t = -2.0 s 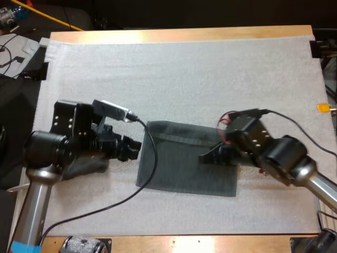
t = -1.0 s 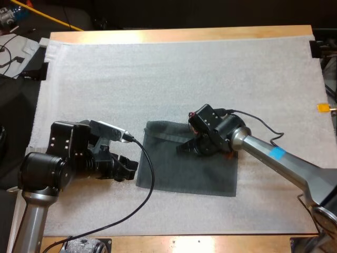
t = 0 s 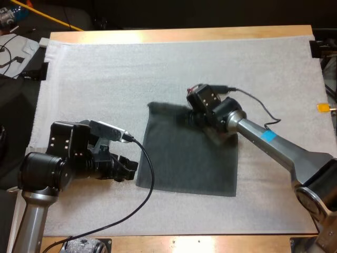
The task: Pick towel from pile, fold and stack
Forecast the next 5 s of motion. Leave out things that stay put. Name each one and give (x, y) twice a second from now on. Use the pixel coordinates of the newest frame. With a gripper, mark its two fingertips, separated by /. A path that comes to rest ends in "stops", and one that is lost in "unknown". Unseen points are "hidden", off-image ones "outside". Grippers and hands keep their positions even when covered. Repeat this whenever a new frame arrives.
right gripper: (177, 117)/(177, 121) (178, 118)/(179, 122) (180, 119)/(181, 123) (186, 136)/(187, 140) (193, 131)/(194, 135) (200, 99)/(200, 103) (193, 113)/(194, 118) (188, 126)/(189, 131) (187, 133)/(189, 138) (187, 131)/(188, 136) (188, 117)/(188, 121)

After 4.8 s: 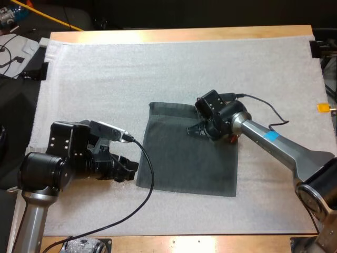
right gripper: (187, 129)/(188, 133) (189, 99)/(189, 104) (185, 93)/(185, 98) (183, 116)/(184, 121) (182, 128)/(184, 132) (183, 113)/(184, 118) (182, 117)/(183, 121) (182, 121)/(183, 125) (181, 124)/(183, 128) (182, 120)/(183, 124) (189, 92)/(189, 96)

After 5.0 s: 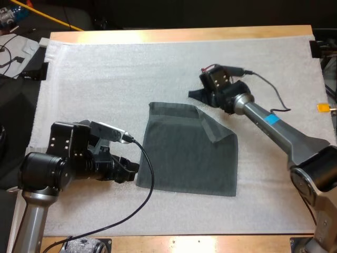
right gripper: (189, 92)/(189, 96) (189, 89)/(189, 94) (179, 122)/(180, 127) (183, 136)/(185, 140) (193, 130)/(194, 134) (199, 108)/(200, 112) (205, 92)/(205, 97) (188, 118)/(189, 122) (186, 138)/(187, 142) (187, 132)/(188, 136) (191, 119)/(191, 123)

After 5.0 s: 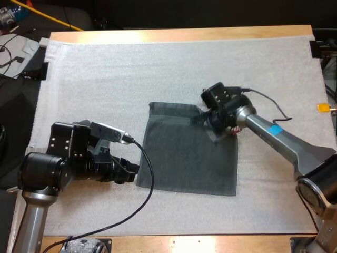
right gripper: (191, 119)/(191, 123) (198, 94)/(198, 99) (186, 112)/(187, 117) (181, 124)/(183, 128) (186, 125)/(187, 130) (194, 98)/(194, 102) (199, 90)/(199, 95) (182, 123)/(183, 128) (186, 121)/(186, 125) (189, 118)/(189, 123) (194, 118)/(194, 123)

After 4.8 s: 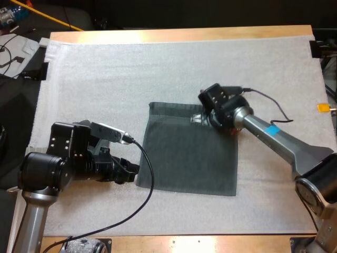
left gripper: (139, 166)/(133, 180) (139, 167)/(133, 181) (139, 167)/(133, 181) (139, 168)/(133, 182) (137, 181)/(130, 197) (134, 195)/(127, 213) (133, 201)/(127, 219) (134, 201)/(127, 219) (134, 200)/(127, 218) (135, 195)/(128, 213) (143, 184)/(136, 198)
right gripper: (191, 116)/(191, 121) (199, 121)/(199, 126) (207, 126)/(208, 131) (215, 131)/(216, 136) (220, 162)/(220, 167) (225, 193)/(225, 199) (226, 198)/(225, 205) (224, 185)/(223, 195) (223, 178)/(223, 189) (223, 178)/(227, 191) (223, 181)/(227, 193)

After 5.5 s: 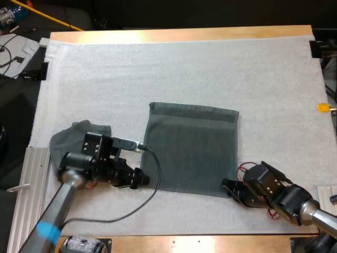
dark gray towel: (190, 150) (190, 150) (190, 150) (191, 151) (189, 162) (191, 171) (190, 160) (191, 152) (191, 149) stops
left gripper: (149, 179)/(142, 184) (151, 178)/(151, 184) (153, 177)/(154, 183) (153, 178)/(151, 187) (154, 197)/(151, 203) (160, 198)/(157, 204) (160, 173)/(159, 178) (158, 154)/(158, 158) (155, 145)/(155, 149) (157, 136)/(157, 141) (159, 125)/(159, 129)
right gripper: (223, 181)/(227, 193) (223, 181)/(227, 193) (223, 181)/(227, 193) (222, 181)/(226, 192) (222, 186)/(222, 191) (220, 192)/(220, 198) (223, 158)/(223, 168) (230, 133)/(229, 149) (233, 124)/(230, 142) (226, 119)/(229, 134) (220, 115)/(228, 126)

